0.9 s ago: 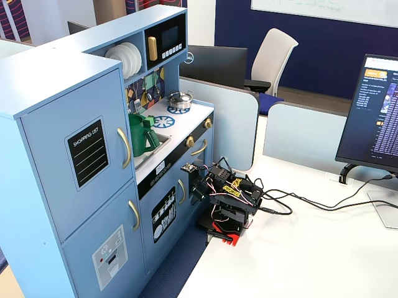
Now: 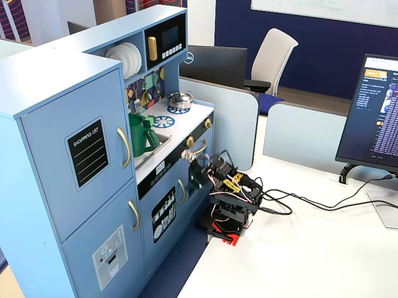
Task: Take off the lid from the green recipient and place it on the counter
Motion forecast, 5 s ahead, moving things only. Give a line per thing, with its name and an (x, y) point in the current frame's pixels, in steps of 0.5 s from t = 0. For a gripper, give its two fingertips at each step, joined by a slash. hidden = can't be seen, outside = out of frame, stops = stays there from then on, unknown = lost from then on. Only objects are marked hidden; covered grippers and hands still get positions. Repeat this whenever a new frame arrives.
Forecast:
green lid: (136, 121) (136, 121) (136, 121) (136, 121) (136, 121) (136, 121) (136, 121) (136, 121) (139, 116) (147, 112) (167, 109)
black robot gripper: (189, 196)/(191, 192) (165, 143)/(174, 134) (156, 139)/(169, 123) (145, 132)/(158, 117) (140, 128)/(153, 114) (139, 127)/(153, 114) (138, 128)/(151, 117) (142, 125)/(149, 119) (146, 119)/(152, 116) (153, 114)/(160, 111) (174, 112)/(180, 110)

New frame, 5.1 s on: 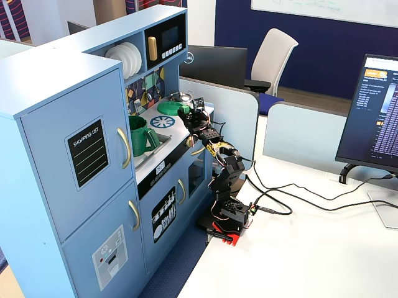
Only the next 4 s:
green lid: (172, 108) (172, 120) (172, 123) stops
black robot gripper: (178, 111)/(184, 109) (177, 122)/(184, 120) (175, 125)/(185, 122) (173, 127)/(187, 121) (170, 129)/(189, 120) (182, 163)/(190, 158) (189, 198)/(190, 195) (187, 205)/(189, 203) (191, 206)/(193, 204)

